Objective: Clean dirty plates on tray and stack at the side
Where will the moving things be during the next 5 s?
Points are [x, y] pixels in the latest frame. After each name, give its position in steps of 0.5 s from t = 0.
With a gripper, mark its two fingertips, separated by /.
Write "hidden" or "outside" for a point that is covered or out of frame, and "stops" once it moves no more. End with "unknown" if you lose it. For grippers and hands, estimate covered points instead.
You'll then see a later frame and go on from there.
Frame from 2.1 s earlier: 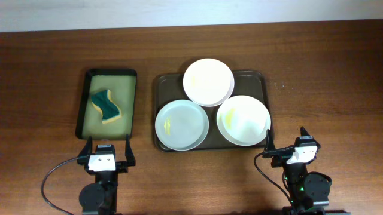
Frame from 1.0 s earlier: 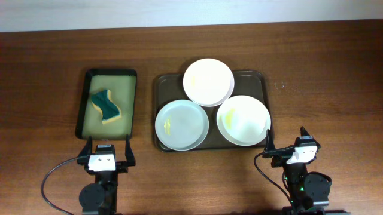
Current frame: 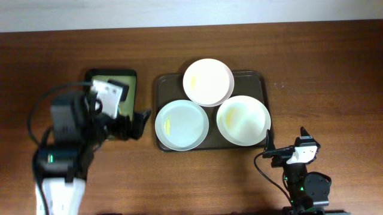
green and yellow sponge: hidden [106, 106] [106, 106] [106, 106] [106, 99] [104, 87] [99, 86] [120, 103] [160, 106] [191, 125] [186, 123]
robot's left gripper: [119, 100]/[149, 111] [100, 94]/[129, 89] [99, 109]/[124, 99] [106, 111]/[116, 106] [110, 105]/[110, 105] [98, 76]/[98, 76] [100, 85]/[100, 85] [99, 84]/[99, 84] [179, 113]/[179, 113] [189, 121]/[189, 121] [159, 110]/[187, 105]

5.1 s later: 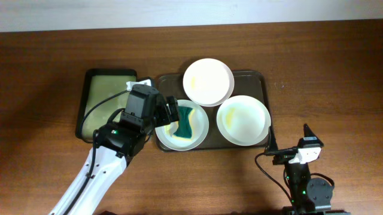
green and yellow sponge: [184, 122] [184, 122] [184, 122] [184, 122] [184, 122] [184, 122] [184, 122] [184, 123] [180, 123] [171, 119] [170, 120]
robot's left gripper: [148, 109]/[176, 101] [145, 116]/[174, 109] [145, 116]/[174, 109] [145, 118]/[174, 110] [146, 123]/[175, 116] [146, 123]/[175, 116] [147, 123]/[175, 116] [176, 123]/[192, 122] [178, 124]/[189, 123] [159, 118]/[159, 118] [176, 124]/[176, 124]
robot's right gripper: [271, 127]/[303, 125] [297, 150]/[327, 128] [252, 81]/[279, 75] [216, 96]/[245, 95] [211, 107]/[223, 107] [203, 114]/[212, 113] [203, 119]/[207, 118] stops

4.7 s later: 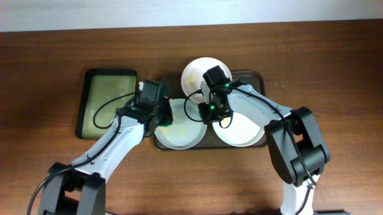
green and yellow sponge: [166, 115] [173, 123] hidden hidden hidden [115, 110] [115, 110] [115, 110] [115, 110] [116, 110] [121, 110]
light blue plate: [180, 124] [179, 123] [176, 122] [179, 117] [184, 109] [174, 92] [177, 85] [187, 96] [246, 94] [287, 91] [287, 91]
robot's left gripper: [161, 112]/[161, 112] [176, 125]/[176, 125] [158, 121]/[158, 121] [144, 108]/[144, 108] [125, 103]/[125, 103] [107, 105]/[107, 105] [109, 106]/[109, 106] [109, 107]/[109, 107] [109, 109]/[109, 109] [109, 109]/[109, 109] [118, 108]/[118, 108]
robot's right gripper: [204, 120]/[205, 119] [204, 120]/[205, 120] [202, 120]/[203, 120] [202, 121]/[202, 121] [207, 92]/[207, 92] [190, 79]/[190, 78] [181, 70]/[181, 70] [204, 83]/[204, 82] [294, 67]/[294, 67] [309, 83]/[316, 87] [217, 78]/[240, 76]

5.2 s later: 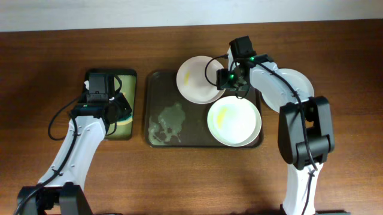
green and yellow sponge: [122, 110] [122, 110] [130, 110] [155, 108] [170, 111] [157, 106] hidden hidden hidden hidden hidden
pale pink plate: [202, 79] [196, 85] [183, 100] [175, 112] [176, 111] [175, 108] [174, 95] [174, 82] [180, 71] [226, 75] [273, 79]
robot's left gripper: [118, 108]/[118, 108] [118, 107]/[118, 107] [120, 107]/[120, 107] [156, 106]/[156, 106] [168, 111]/[168, 111] [147, 100]/[147, 100] [162, 111]/[162, 111] [127, 90]/[127, 90] [100, 107]/[100, 107] stops
robot's right gripper: [217, 84]/[233, 84] [217, 84]/[225, 84] [197, 106]/[197, 106] [200, 107]/[200, 107] [200, 107]/[200, 107] [199, 106]/[200, 106] [200, 106]/[200, 106] [201, 104]/[202, 104] [189, 54]/[189, 54] [192, 50]/[192, 50] [301, 48]/[301, 48]

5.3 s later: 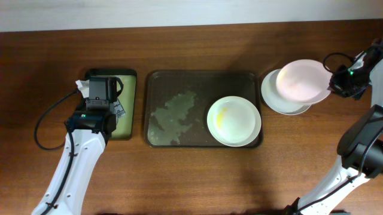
green and yellow sponge: hidden hidden hidden hidden [117, 110] [129, 108] [158, 106] [169, 112] [176, 117] [177, 121] [167, 121]
pale pink plate: [304, 82] [290, 90] stops
cream white plate: [234, 121] [234, 121] [234, 121] [231, 121] [219, 121] [208, 117] [186, 120] [185, 120] [184, 121] [182, 121] [180, 121]
robot's left gripper: [102, 108]/[102, 108] [103, 109]/[103, 109] [106, 107]/[106, 107] [106, 107]/[106, 107] [110, 105]/[110, 105] [120, 105]/[120, 105] [165, 105]/[165, 105] [178, 115]/[178, 115] [155, 111]/[155, 111] [175, 120]/[175, 120] [162, 119]/[162, 119]
robot's right gripper: [328, 89]/[330, 90] [295, 87]/[297, 88] [241, 100]/[250, 99] [246, 111]/[252, 110] [238, 122]/[249, 123] [235, 121]/[235, 121] [207, 114]/[207, 114] stops

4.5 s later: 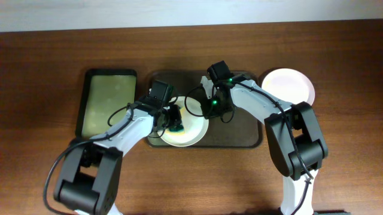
green and yellow sponge: [177, 121] [167, 121] [129, 112] [115, 107] [114, 108] stops
cream white plate: [182, 121] [180, 121] [184, 102] [189, 81] [190, 74] [201, 71] [208, 77] [296, 59] [292, 77] [290, 84] [287, 90]
robot's left gripper: [175, 120]/[175, 120] [162, 119]/[162, 119] [122, 102]/[122, 102] [104, 105]/[104, 105] [100, 103]/[121, 92] [90, 104]/[116, 89] stops
robot's right gripper: [205, 115]/[205, 115] [205, 115]/[205, 115] [211, 110]/[211, 110] [200, 65]/[201, 65] [203, 63]/[203, 63] [207, 58]/[207, 57] [240, 69]/[241, 68] [333, 67]/[333, 67] [316, 89]/[316, 89] [302, 88]/[324, 105] [258, 118]/[288, 120]

